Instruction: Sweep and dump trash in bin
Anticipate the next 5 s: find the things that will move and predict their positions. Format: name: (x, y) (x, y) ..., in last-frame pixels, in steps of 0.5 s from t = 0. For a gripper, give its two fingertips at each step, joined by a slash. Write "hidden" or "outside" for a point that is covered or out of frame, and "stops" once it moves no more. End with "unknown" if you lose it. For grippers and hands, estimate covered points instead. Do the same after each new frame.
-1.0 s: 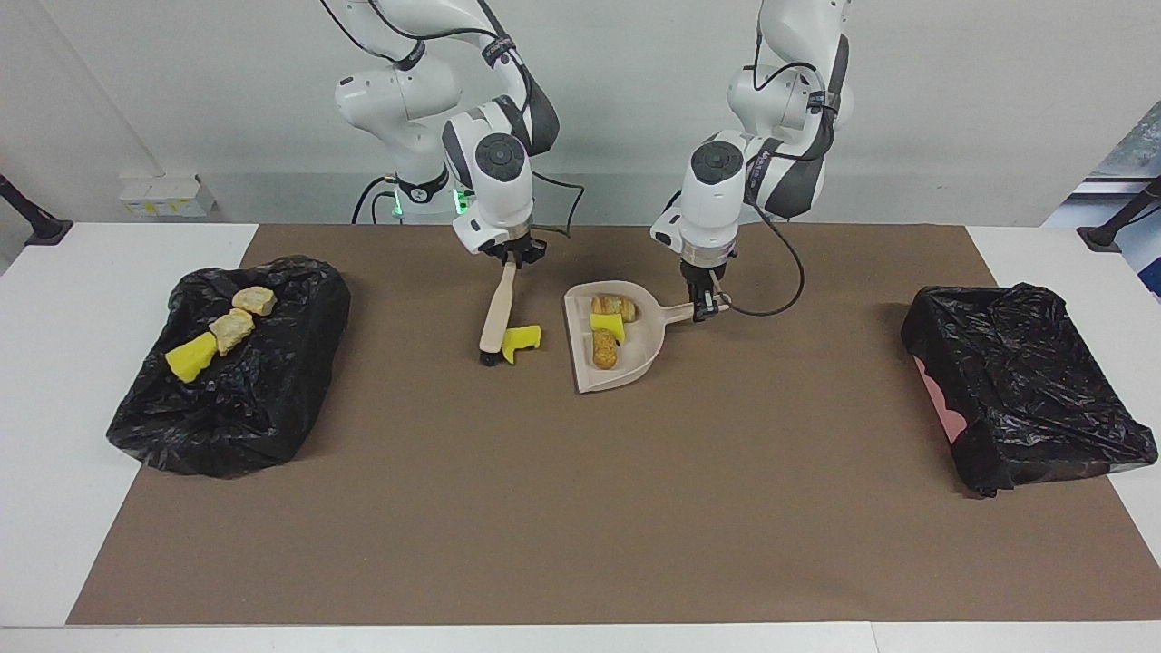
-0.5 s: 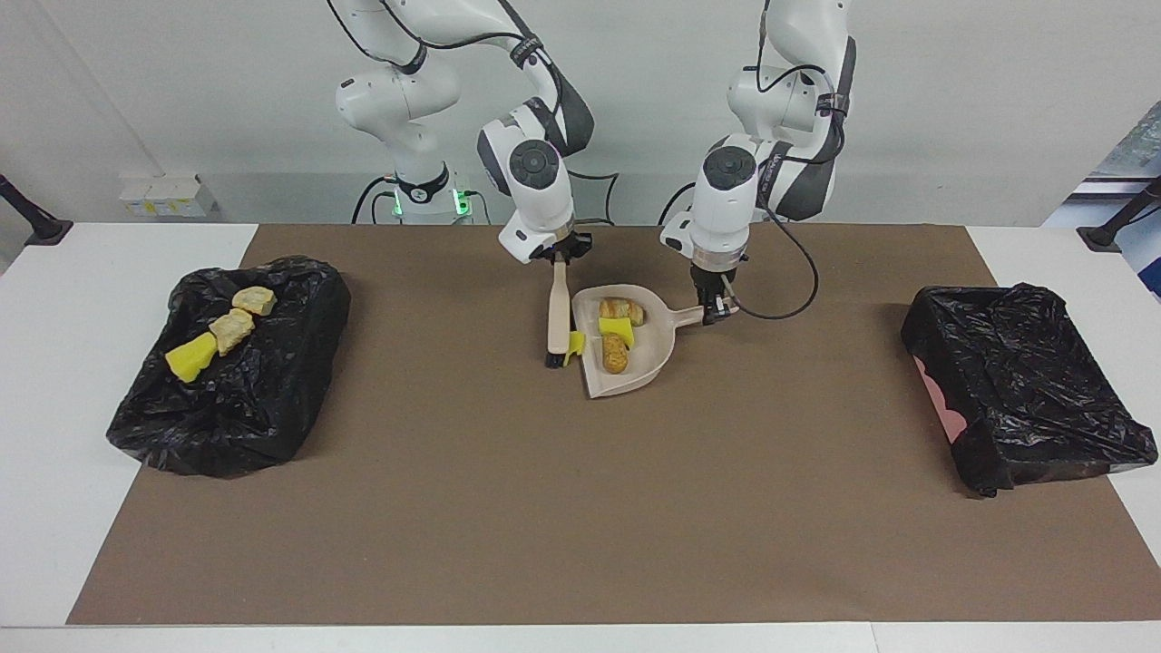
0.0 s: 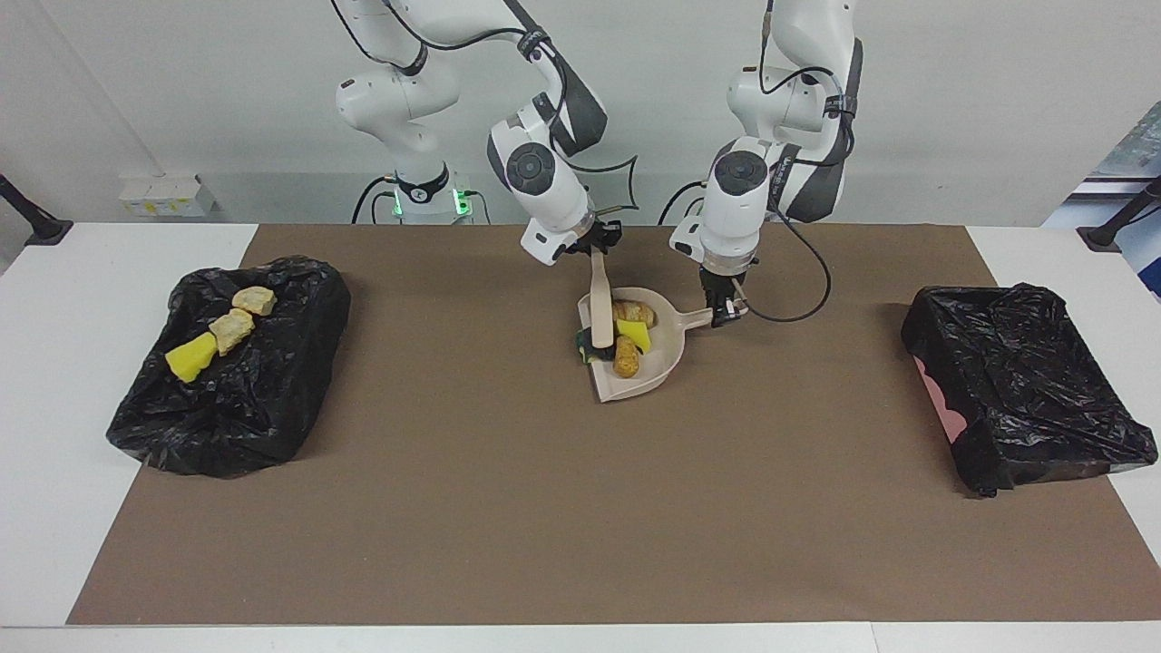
beige hand brush: (600, 303) (617, 287) (599, 287) (567, 298) (585, 293) (622, 281) (631, 275) stops
beige dustpan: (635, 341) (635, 342) (642, 347) (683, 358) (797, 355) (934, 341) (1041, 327) (1096, 325) (1124, 317) (1123, 321) (1060, 339)
yellow and green sponge: (588, 343) (607, 343) (619, 347) (659, 358) (771, 355) (906, 343) (1009, 334) (1037, 335) (1012, 331) (1002, 325) (996, 325)
yellow sponge piece: (633, 334) (649, 337) (659, 341) (699, 350) (811, 346) (945, 330) (1049, 314) (1086, 320) (1068, 340) (1061, 357) hidden
brown oval bread roll: (626, 357) (646, 363) (661, 369) (706, 380) (826, 378) (972, 362) (1081, 345) (1089, 352) (1021, 365) (996, 359) (996, 359)
striped pastry: (631, 314) (637, 317) (641, 323) (678, 332) (784, 328) (911, 312) (1009, 299) (1056, 298) (1062, 303) (1038, 323) hidden
robot's left gripper: (711, 313)/(716, 326) (710, 311)/(716, 324) (710, 311)/(716, 323) (759, 320)/(767, 332) (873, 310)/(884, 323) (1006, 279)/(1023, 290) (1126, 258)/(1146, 269) outside outside outside outside
robot's right gripper: (593, 253)/(605, 251) (614, 235)/(626, 232) (583, 231)/(595, 228) (543, 250)/(555, 248) (570, 249)/(583, 247) (616, 241)/(628, 241) (618, 243)/(643, 242) (601, 247)/(646, 247) (541, 273)/(592, 266) (462, 297)/(520, 292) (354, 307)/(418, 304)

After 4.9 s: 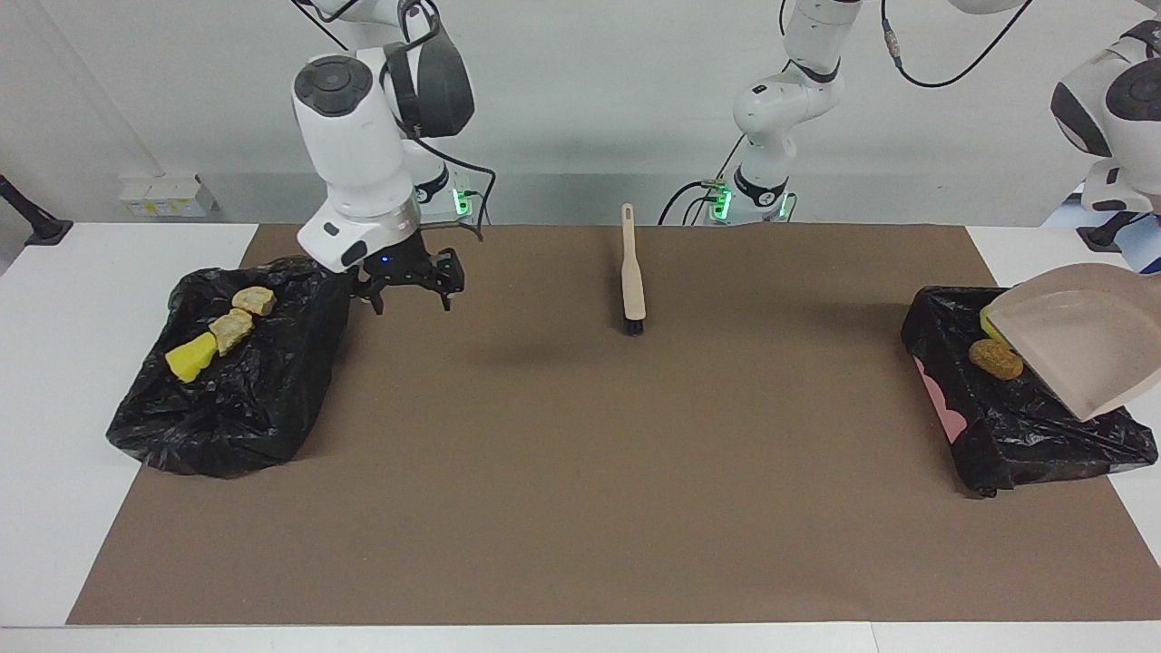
beige dustpan: (1087, 334) (968, 360) (857, 398) (768, 421) (699, 444) (681, 454) (673, 458) stops
robot's left gripper: outside (1051, 293)/(1069, 306) (907, 322)/(925, 332) (797, 333)/(815, 340) (706, 351)/(724, 356) (677, 366)/(694, 368) (661, 377)/(678, 378) (655, 379)/(682, 380) (678, 375)/(732, 380) (808, 334)/(872, 343) (877, 267)/(947, 275)
robot's right gripper: (377, 310)/(439, 307) (284, 285)/(349, 288) (228, 248)/(295, 253) (249, 235)/(315, 237) (261, 232)/(327, 234) stops

